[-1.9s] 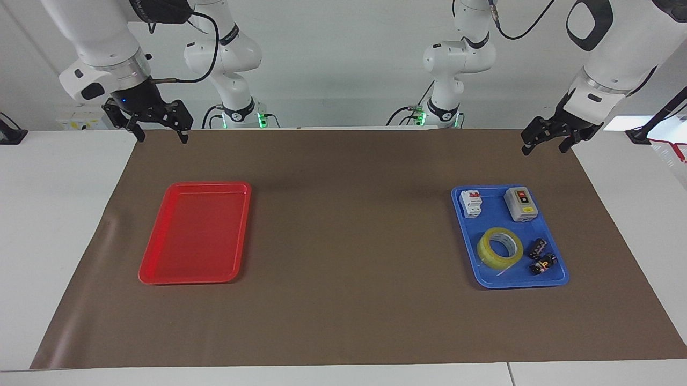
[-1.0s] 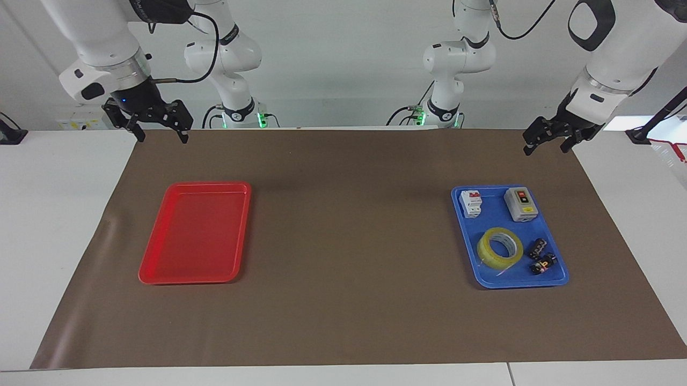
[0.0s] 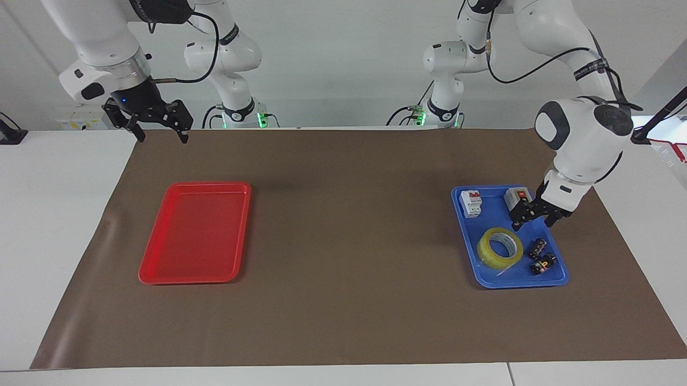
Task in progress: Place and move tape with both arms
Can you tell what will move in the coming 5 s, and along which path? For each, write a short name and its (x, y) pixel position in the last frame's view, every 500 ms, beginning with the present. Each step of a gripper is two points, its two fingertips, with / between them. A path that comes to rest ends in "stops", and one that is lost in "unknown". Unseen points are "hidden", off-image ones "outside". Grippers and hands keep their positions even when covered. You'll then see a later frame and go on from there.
yellow tape roll: (499, 248) (499, 248) (499, 248) (499, 246) (499, 227) (455, 213) (388, 213) (352, 216) (341, 218) stops
robot's left gripper: (520, 225)/(551, 221) (514, 240)/(543, 236) (507, 243)/(534, 239) (514, 244)/(520, 243) (528, 218)/(534, 217) (472, 211)/(478, 210) (396, 206)/(403, 205) (359, 213)/(365, 212) (353, 215)/(360, 213) (369, 208)/(399, 202) (443, 202)/(475, 196)

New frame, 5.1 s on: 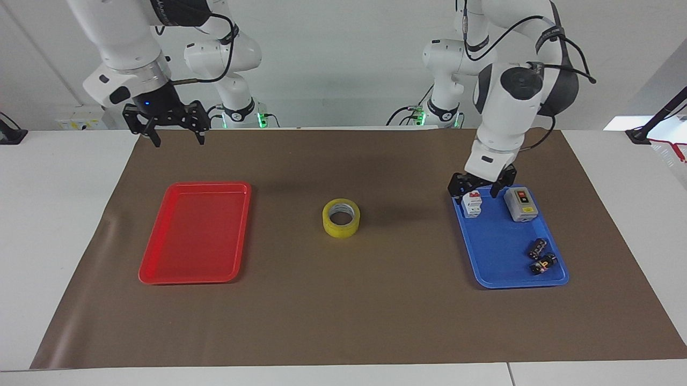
yellow tape roll: (341, 218) (341, 218) (341, 218) (341, 218) (341, 218) (341, 215) (315, 212) (249, 215) (204, 221) stops
robot's left gripper: (461, 201)/(494, 195) (518, 175)/(552, 170) (533, 161)/(566, 155) (533, 157)/(568, 153) stops
robot's right gripper: (159, 143)/(200, 142) (266, 184)/(301, 176) (306, 210)/(335, 201) (315, 221)/(342, 211) (316, 228)/(339, 219) (325, 226)/(331, 224) (304, 223)/(311, 221) (224, 223)/(232, 221) (178, 236)/(186, 233) stops

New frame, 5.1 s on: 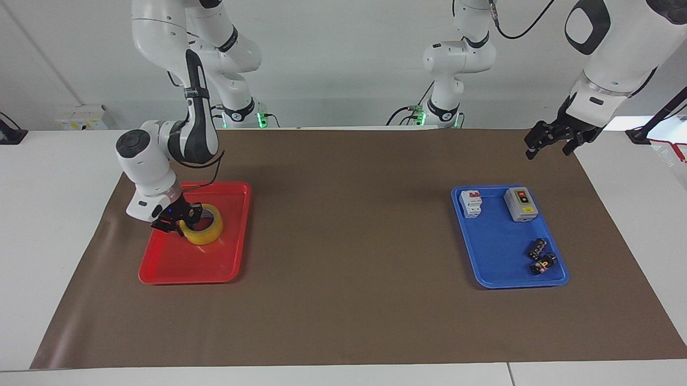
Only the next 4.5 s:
robot's right gripper: (182, 235)/(191, 232) (166, 231)/(199, 224) (168, 201)/(205, 203) (138, 160)/(176, 165) (135, 133)/(174, 137) (134, 135)/(174, 137) (139, 134)/(180, 137) stops

